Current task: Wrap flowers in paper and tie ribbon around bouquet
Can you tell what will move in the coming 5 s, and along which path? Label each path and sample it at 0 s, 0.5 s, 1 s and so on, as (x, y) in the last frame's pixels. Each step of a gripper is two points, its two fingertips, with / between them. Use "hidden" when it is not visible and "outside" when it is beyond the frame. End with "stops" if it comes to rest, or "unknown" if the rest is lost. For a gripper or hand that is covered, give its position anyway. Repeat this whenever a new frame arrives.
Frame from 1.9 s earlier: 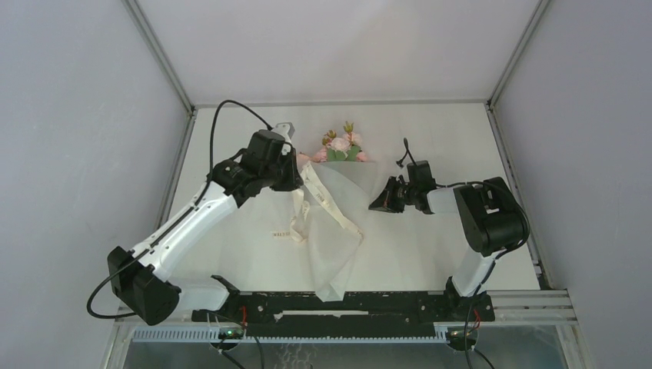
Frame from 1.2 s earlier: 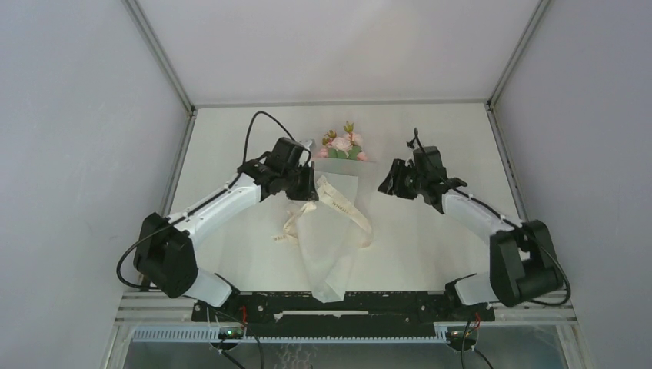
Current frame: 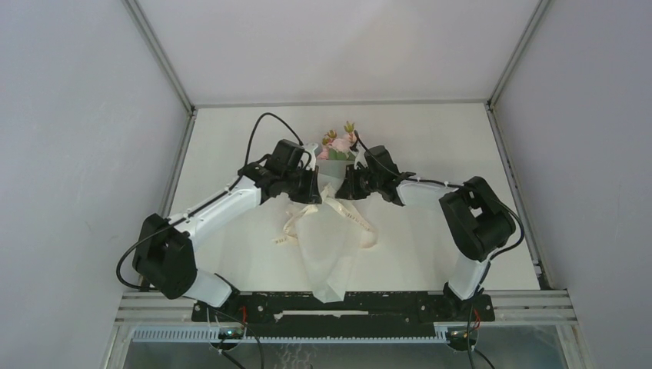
robot's left gripper: (321, 202)/(321, 202) (336, 181)/(336, 181) (331, 189)/(331, 189) (331, 188)/(331, 188) (331, 189)/(331, 189) (327, 190)/(336, 192) (303, 175)/(314, 187) (272, 204)/(280, 218) (285, 212)/(285, 212) (283, 201)/(286, 205) (283, 192)/(289, 204)
robot's right gripper: (337, 195)/(338, 195) (340, 216)/(340, 216) (348, 218)/(349, 218) (346, 196)/(351, 194) (333, 211)/(341, 208) (339, 212)/(339, 212) stops

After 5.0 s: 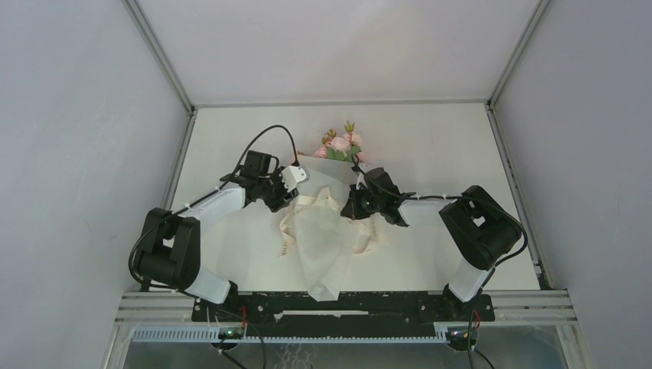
paper-wrapped flower bouquet: (329, 206) (329, 206) (328, 206) (328, 206) (328, 206) (328, 205) (327, 199) (326, 194) stops
robot's left gripper: (283, 193)/(289, 204) (295, 207)/(295, 207) (284, 209)/(284, 209) (282, 210)/(282, 210) (284, 212)/(284, 212) (283, 212)/(283, 212) (229, 203)/(229, 203) (190, 218)/(190, 218) (179, 217)/(179, 217) (179, 219)/(179, 219) (210, 183)/(210, 183)
robot's right gripper: (343, 212)/(343, 212) (345, 214)/(345, 214) (346, 212)/(346, 212) (345, 212)/(345, 212) (350, 227)/(350, 227) (348, 229)/(348, 229) (485, 191)/(485, 191) (477, 230)/(477, 230) (473, 233)/(473, 233) (472, 233)/(472, 233) (449, 202)/(449, 202)

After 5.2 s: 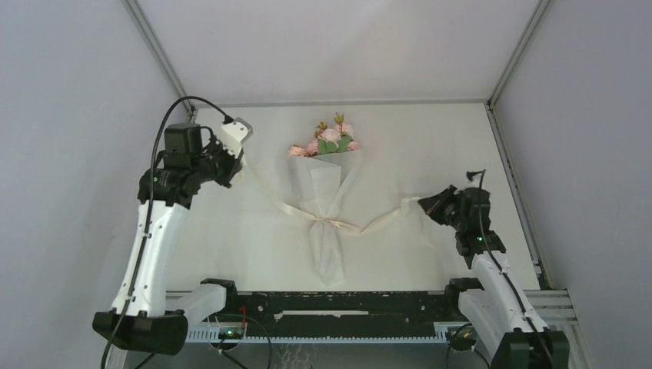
robot's left gripper: (241, 167)/(241, 167) (247, 201)/(247, 201) (246, 210)/(246, 210) (253, 222)/(253, 222) (257, 225)/(257, 225) (262, 217)/(262, 217) (262, 218)/(262, 218) (272, 220)/(288, 231) (299, 218)/(316, 230) (302, 205)/(315, 214) (313, 210)/(313, 211)
robot's right gripper: (421, 201)/(421, 201) (398, 212)/(398, 212) (411, 199)/(436, 208) (325, 222)/(340, 200) (284, 225)/(288, 198) (279, 229)/(281, 205) (288, 205)/(288, 205) (297, 205)/(297, 205) stops

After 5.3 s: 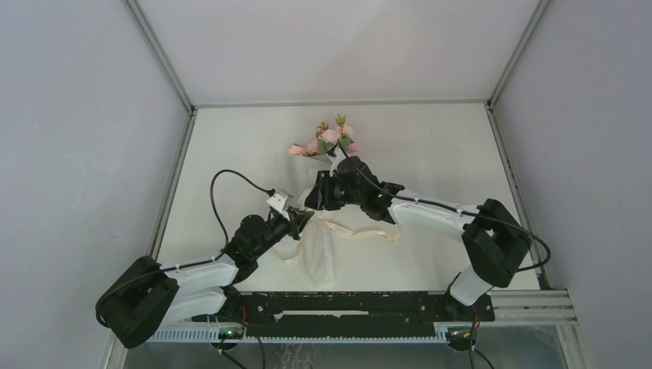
cream ribbon: (330, 229) (329, 230) (323, 228) (307, 222) (292, 216) (290, 216) (289, 216) (289, 217) (291, 223) (294, 229) (299, 238)
robot's left gripper: (313, 211)/(313, 211) (318, 218)/(318, 218) (319, 224)/(319, 224) (317, 226)/(317, 226) (317, 227)/(317, 227) (316, 228)/(316, 228) (316, 228)/(316, 228) (312, 226)/(318, 244) (256, 206)/(264, 218) (265, 213)/(270, 228) (265, 225)/(265, 225)
robot's right gripper: (305, 202)/(312, 202) (386, 217)/(405, 220) (395, 228)/(395, 228) (284, 168)/(284, 168) (273, 199)/(294, 187) (315, 219)/(337, 216) (317, 226)/(323, 226) (325, 222)/(325, 222) (329, 220)/(329, 220) stops

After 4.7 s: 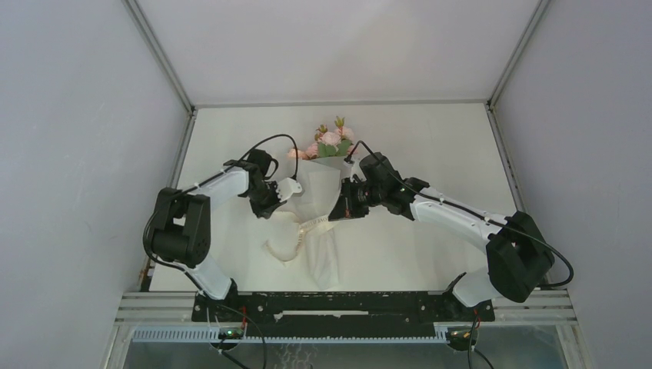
cream ribbon: (295, 231) (302, 244) (308, 258) (313, 262) (318, 260) (322, 258) (322, 258) (322, 255) (321, 254) stops
robot's left gripper: (269, 217)/(269, 217) (274, 241)/(274, 241) (331, 273)/(331, 273) (376, 260)/(376, 260) (346, 245)/(347, 266) (304, 202)/(317, 220) (311, 213)/(323, 232) (316, 222)/(316, 222) (308, 220)/(308, 220) stops
robot's right gripper: (330, 218)/(330, 218) (326, 213)/(326, 213) (326, 204)/(326, 204) (327, 203)/(327, 203) (327, 207)/(327, 207) (320, 214)/(320, 214) (313, 218)/(313, 218) (312, 215)/(315, 215) (318, 219)/(324, 216) (314, 228)/(321, 224) (320, 221)/(320, 221)

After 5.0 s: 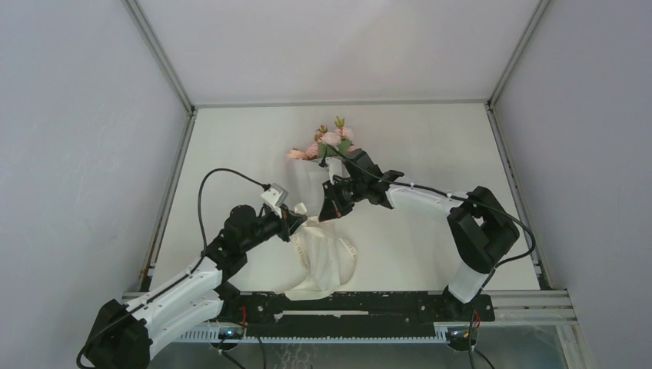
robot's left gripper: (306, 216)/(306, 216) (304, 215)/(304, 215) (278, 210)/(297, 214) (288, 212)/(295, 216) (312, 235)/(316, 253) (315, 229)/(318, 240) (319, 231)/(320, 232) (319, 224)/(319, 224) stops
robot's right gripper: (320, 219)/(320, 219) (325, 216)/(325, 216) (323, 219)/(323, 219) (323, 220)/(323, 220) (323, 219)/(323, 219) (324, 222)/(324, 222) (323, 221)/(323, 221) (323, 218)/(328, 217) (330, 210)/(330, 210) (323, 223)/(323, 223) (318, 224)/(320, 223)

